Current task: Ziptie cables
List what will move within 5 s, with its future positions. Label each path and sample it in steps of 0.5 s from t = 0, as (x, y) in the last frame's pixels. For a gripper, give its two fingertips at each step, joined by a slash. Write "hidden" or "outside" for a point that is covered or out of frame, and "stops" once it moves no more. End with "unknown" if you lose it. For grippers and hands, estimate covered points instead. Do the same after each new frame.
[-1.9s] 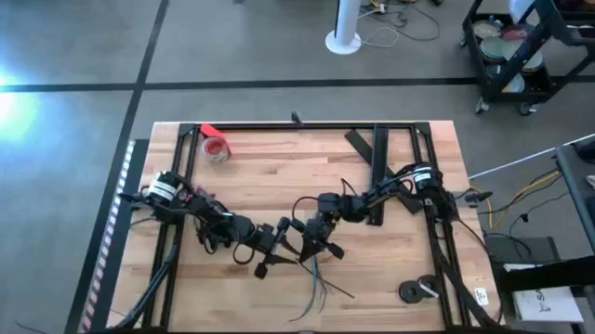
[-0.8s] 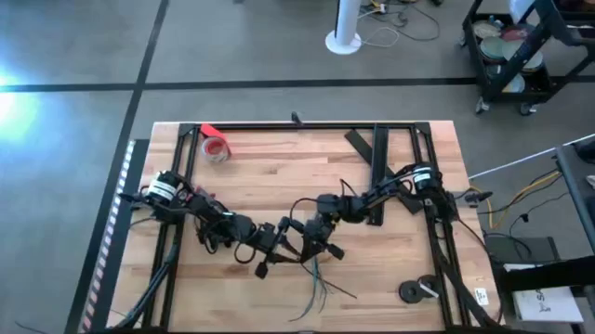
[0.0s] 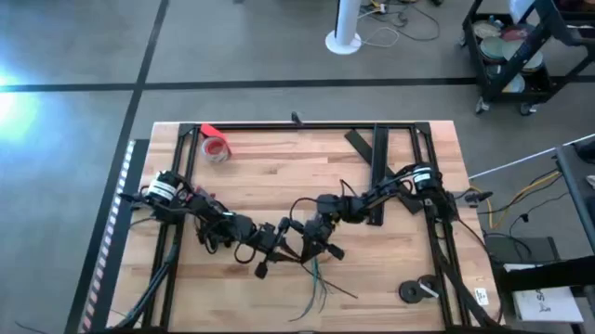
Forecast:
black zip tie: (326, 282) (328, 283) (330, 284) (334, 287) (331, 289) (328, 283) (331, 279) (330, 262) (330, 251) stops
right gripper: (300, 263)/(302, 263) (300, 256)/(306, 260) (320, 248)/(326, 258) (339, 278)/(346, 285) (338, 289)/(347, 295) (333, 287)/(342, 293) (337, 281)/(343, 287) (334, 263)/(340, 268) (346, 249)/(351, 254) (357, 248)/(360, 252) (358, 250)/(361, 253)

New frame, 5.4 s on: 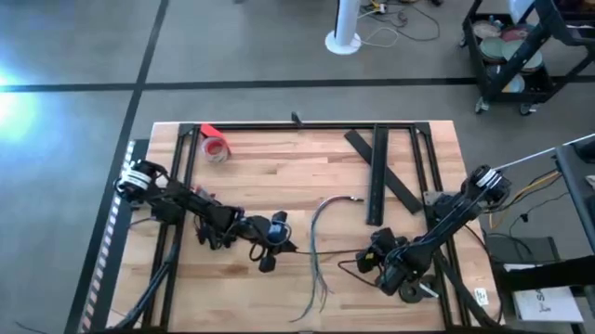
right gripper: (359, 251)/(362, 254) (358, 255)/(360, 258) (356, 257)/(358, 260) (352, 254)/(354, 257) (348, 251)/(350, 254) (340, 247)/(341, 250) (332, 247)/(334, 250) (335, 236)/(337, 237) (331, 231)/(333, 230) (322, 233)/(324, 232) (327, 231)/(329, 230)

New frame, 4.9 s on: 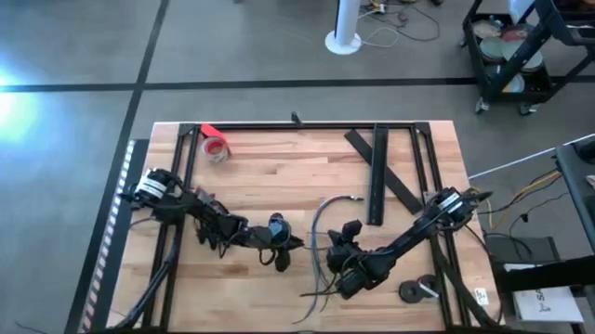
right gripper: (327, 231)/(329, 230) (327, 232)/(329, 231) (326, 234)/(328, 233) (326, 234)/(327, 233) (325, 234)/(327, 233) (325, 234)/(327, 233) (324, 235)/(326, 233) (323, 235)/(325, 233) (320, 236)/(322, 234) (320, 238)/(322, 236) (318, 241)/(320, 239)

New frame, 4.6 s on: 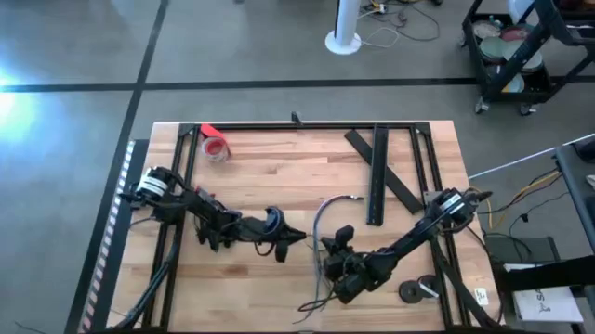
right gripper: (320, 238)/(322, 237) (318, 242)/(320, 240) (318, 242)/(320, 241) (321, 235)/(322, 234) (320, 232)/(322, 231) (319, 234)/(321, 232) (316, 236)/(318, 235) (312, 238)/(314, 236) (308, 239)/(310, 238) stops

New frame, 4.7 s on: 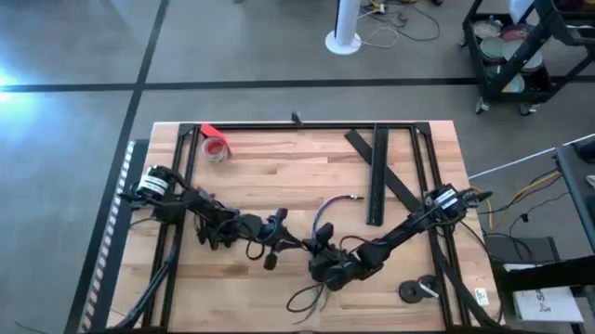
right gripper: (302, 241)/(304, 239) (306, 242)/(309, 239) (310, 242)/(313, 239) (313, 242)/(318, 238) (313, 247)/(316, 240) (311, 250)/(314, 239) (308, 250)/(311, 238) (306, 250)/(309, 238) (305, 249)/(307, 239) stops

